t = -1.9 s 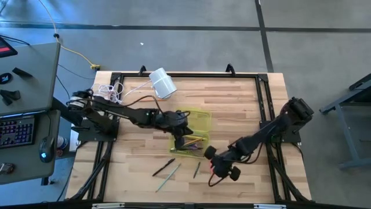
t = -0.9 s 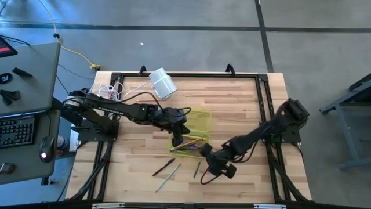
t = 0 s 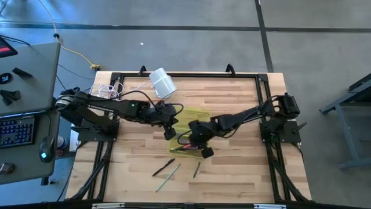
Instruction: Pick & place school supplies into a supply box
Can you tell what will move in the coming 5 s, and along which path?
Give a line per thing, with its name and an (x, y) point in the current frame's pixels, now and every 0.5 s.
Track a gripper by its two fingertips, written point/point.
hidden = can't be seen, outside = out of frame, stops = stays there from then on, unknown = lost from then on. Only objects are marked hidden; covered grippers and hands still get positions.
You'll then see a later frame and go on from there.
robot's left gripper: (178, 120)/(178, 121) (178, 120)/(178, 121) (178, 120)/(179, 121) (180, 119)/(180, 120) (180, 120)/(180, 122) (180, 121)/(180, 122) (180, 121)/(180, 122) (175, 120)/(176, 121) (157, 115)/(158, 116) (138, 103)/(139, 104) (136, 105)/(137, 105)
robot's right gripper: (191, 147)/(191, 145) (191, 147)/(189, 144) (207, 146)/(205, 142) (205, 169)/(202, 166) (196, 173)/(194, 170) (197, 171)/(195, 169) (190, 170)/(190, 170) (185, 142)/(185, 142) (185, 138)/(184, 136) (183, 136)/(182, 131) (182, 135)/(182, 130)

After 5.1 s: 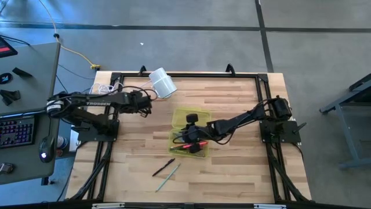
orange pencil: (151, 100) (151, 100) (151, 101) (151, 102) (154, 105) (164, 122) (166, 121) stops
robot's left gripper: (135, 105)/(136, 105) (139, 100)/(140, 100) (142, 96)/(143, 97) (139, 99)/(140, 99) (143, 108)/(145, 108) (159, 122)/(161, 123) (164, 120)/(165, 121) (140, 115)/(141, 116) stops
robot's right gripper: (182, 135)/(182, 130) (182, 137)/(181, 132) (182, 137)/(181, 133) (182, 138)/(181, 133) (183, 139)/(183, 134) (182, 138)/(182, 133) (175, 132)/(174, 127) (172, 125)/(171, 122) (163, 122)/(162, 119) (173, 132)/(172, 129) (175, 166)/(173, 162)

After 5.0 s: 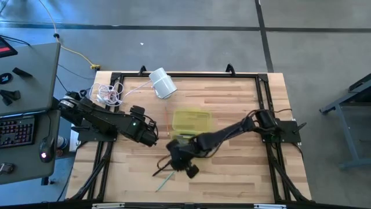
teal pencil: (168, 178) (168, 178) (168, 178) (168, 178) (168, 178) (168, 177) (171, 177) (183, 159) (193, 137) stops
robot's left gripper: (139, 115)/(140, 116) (147, 119)/(149, 120) (151, 121)/(152, 121) (151, 121)/(152, 121) (151, 121)/(153, 122) (154, 122)/(155, 123) stops
robot's right gripper: (175, 166)/(173, 162) (177, 178)/(174, 174) (176, 170)/(174, 166) (175, 171)/(172, 167) (177, 176)/(175, 172) (178, 169)/(176, 166) (184, 169)/(184, 169) (192, 153)/(192, 153) (202, 136)/(202, 136) (199, 139)/(198, 136) (173, 165)/(172, 162)

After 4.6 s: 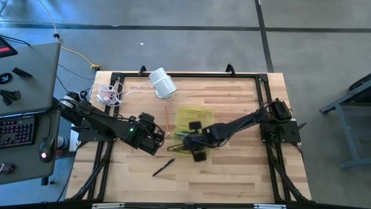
black pen: (163, 167) (164, 167) (164, 167) (170, 171) hidden hidden hidden (194, 139) stops
robot's left gripper: (154, 123)/(155, 123) (155, 123)/(156, 123) (155, 123)/(156, 124) (154, 123)/(155, 124) (154, 127)/(155, 128) (154, 127)/(155, 128) (154, 127)/(155, 128) (151, 135)/(152, 135) (147, 145)/(148, 146) stops
robot's right gripper: (191, 144)/(191, 141) (171, 165)/(170, 161) (170, 165)/(168, 162) (177, 166)/(177, 166) (195, 138)/(195, 138) (202, 134)/(201, 132) (188, 139)/(187, 135) (166, 127)/(166, 124) (163, 109)/(164, 106) (165, 111)/(166, 108) (165, 115)/(166, 113)

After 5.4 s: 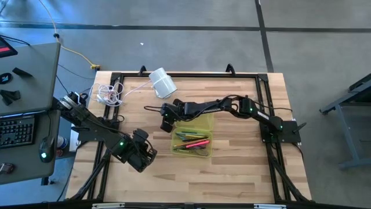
yellow-green supply box: (193, 132) (202, 133) (204, 132) (206, 132) (209, 132) (210, 132) (210, 131) stops
pink marker: (198, 144) (208, 145) (209, 145) (211, 145) (215, 145) (216, 145) hidden hidden (217, 140) stops
dark green pen: (189, 132) (198, 134) (199, 134) (201, 134) (205, 134) hidden hidden hidden (206, 129) stops
orange pencil: (168, 121) (172, 129) hidden hidden hidden hidden hidden hidden (209, 135) stops
teal pencil: (193, 135) (201, 136) (203, 136) (205, 136) (209, 136) hidden hidden hidden (210, 131) stops
black pen: (195, 139) (205, 140) (206, 140) (208, 140) (212, 140) hidden hidden hidden (213, 138) stops
yellow pencil: (191, 143) (200, 145) (202, 144) (203, 144) (208, 145) (208, 145) hidden hidden (209, 140) stops
small scissors: (193, 145) (203, 146) (205, 145) (207, 145) (211, 146) (212, 146) (212, 145) stops
robot's left gripper: (146, 145)/(147, 146) (146, 145)/(147, 146) (146, 145)/(147, 146) (147, 145)/(148, 146) (147, 145)/(148, 146) (147, 145)/(148, 146) (147, 145)/(148, 146) (152, 140)/(153, 141) (164, 143)/(165, 143) (193, 145)/(193, 146) (200, 156)/(200, 157)
robot's right gripper: (166, 117)/(167, 115) (164, 130)/(164, 129) (167, 144)/(166, 141) (168, 141)/(168, 141) (166, 139)/(166, 139) (201, 137)/(201, 137) (208, 135)/(208, 135) (209, 130)/(209, 128) (210, 116)/(210, 116) (216, 105)/(216, 105) (218, 98)/(218, 98)

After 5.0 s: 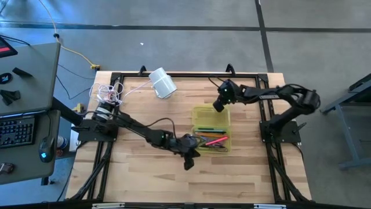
yellow-green supply box: (211, 129) (211, 129) (210, 131) (210, 131) (209, 130) (209, 131) (208, 131) (206, 132) (204, 133) stops
pink marker: (217, 140) (217, 140) (214, 144) (214, 143) (213, 149) (211, 151) (211, 151) (209, 152) (208, 153) stops
dark green pen: (206, 129) (206, 129) (205, 131) (206, 134) (205, 135) (211, 139) (210, 139) (209, 139) (207, 140) stops
orange pencil: (210, 135) (210, 135) (209, 138) (208, 138) (207, 141) (208, 142) (208, 142) (206, 142) (205, 143) (203, 144) (203, 146)
teal pencil: (210, 131) (210, 131) (209, 134) (208, 133) (206, 135) (205, 136) (205, 137) (203, 137) (202, 137) stops
black pen: (213, 138) (213, 138) (212, 135) (211, 136) (210, 138) (209, 139) (209, 139) (207, 140) (206, 140) stops
yellow pencil: (209, 140) (209, 140) (208, 141) (207, 140) (207, 142) (207, 142) (206, 142) (205, 143) (203, 143) (202, 145) (202, 146)
small scissors: (213, 143) (213, 143) (211, 146) (210, 146) (208, 147) (207, 149) (206, 149) (205, 149) (203, 150) stops
robot's right gripper: (218, 98)/(218, 98) (217, 103)/(217, 103) (215, 107)/(215, 107) (213, 107)/(213, 107) (213, 105)/(213, 105) (212, 108)/(212, 108) (224, 109)/(224, 109) (223, 111)/(223, 111) (220, 110)/(220, 110) (219, 109)/(219, 109) (218, 112)/(218, 112)

